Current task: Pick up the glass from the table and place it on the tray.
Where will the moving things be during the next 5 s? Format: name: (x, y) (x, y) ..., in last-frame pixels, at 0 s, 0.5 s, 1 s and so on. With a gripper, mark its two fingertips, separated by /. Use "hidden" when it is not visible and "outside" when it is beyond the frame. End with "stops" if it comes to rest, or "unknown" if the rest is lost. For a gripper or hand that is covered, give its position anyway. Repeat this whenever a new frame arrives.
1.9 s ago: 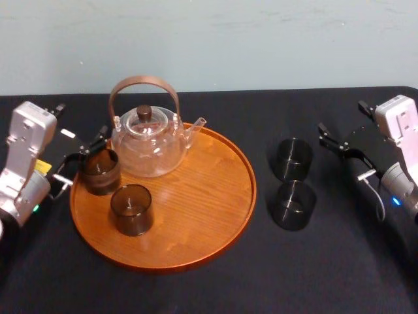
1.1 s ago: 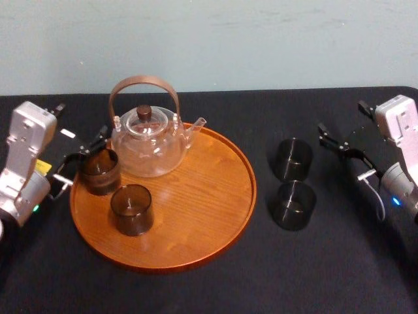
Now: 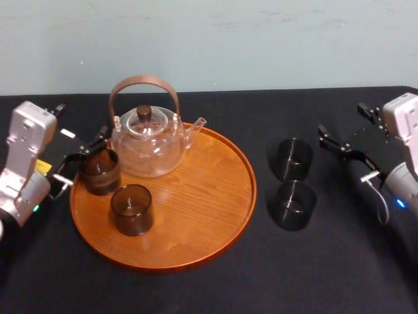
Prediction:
robot's right gripper: (323, 127)/(360, 108) (322, 148)/(357, 129) (320, 183)/(349, 160) (315, 212)/(339, 183) (310, 222)/(332, 193) (301, 222)/(323, 193) (295, 221)/(315, 192) (288, 215)/(308, 186) (280, 214)/(299, 184) stops

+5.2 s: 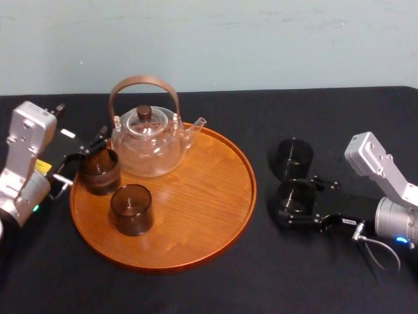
smoky glass cup: (293, 205) (282, 195) (267, 186) (234, 180) (212, 185) (204, 198) (201, 209) stops
robot's right gripper: (281, 211)/(299, 184) (277, 206)/(294, 177) (253, 193)/(269, 164) (217, 189)/(234, 159) (197, 191)/(214, 163) (190, 207)/(206, 178) (188, 219)/(202, 189) (188, 221)/(203, 192) (188, 223)/(204, 191) (188, 222)/(204, 190) (203, 225)/(218, 192)

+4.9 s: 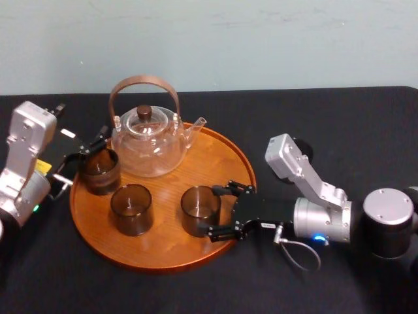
robot's right gripper: (198, 224)/(213, 191) (225, 226)/(241, 192) (255, 216)/(273, 185) (285, 192)/(308, 167) (303, 174)/(330, 155) (299, 174)/(326, 156) (286, 174)/(312, 157) (278, 170)/(304, 152) (276, 167)/(302, 150) stops

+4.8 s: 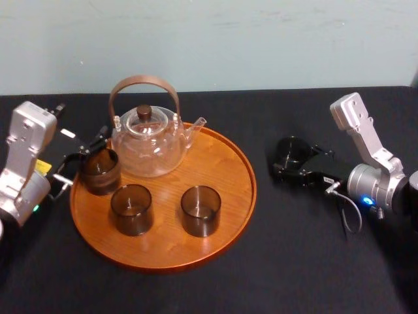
smoky glass cup: (291, 160) (293, 154) (273, 144) (247, 141) (227, 150) (219, 159) (217, 165) stops
robot's right gripper: (277, 166)/(301, 150) (278, 162)/(301, 145) (263, 151)/(285, 131) (232, 151)/(251, 129) (212, 161)/(230, 138) (205, 173)/(223, 150) (204, 176)/(223, 154) (206, 176)/(224, 154) (206, 180)/(226, 155) (205, 179)/(226, 154) (213, 178)/(232, 152)

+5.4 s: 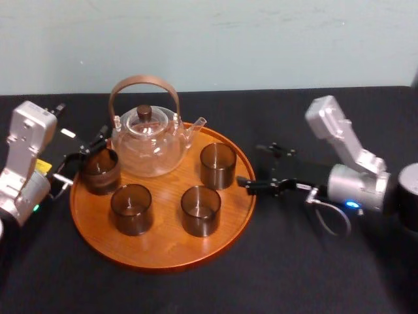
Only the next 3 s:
robot's right gripper: (237, 178)/(256, 150) (274, 171)/(296, 143) (298, 140)/(330, 121) (303, 147)/(336, 130) stops

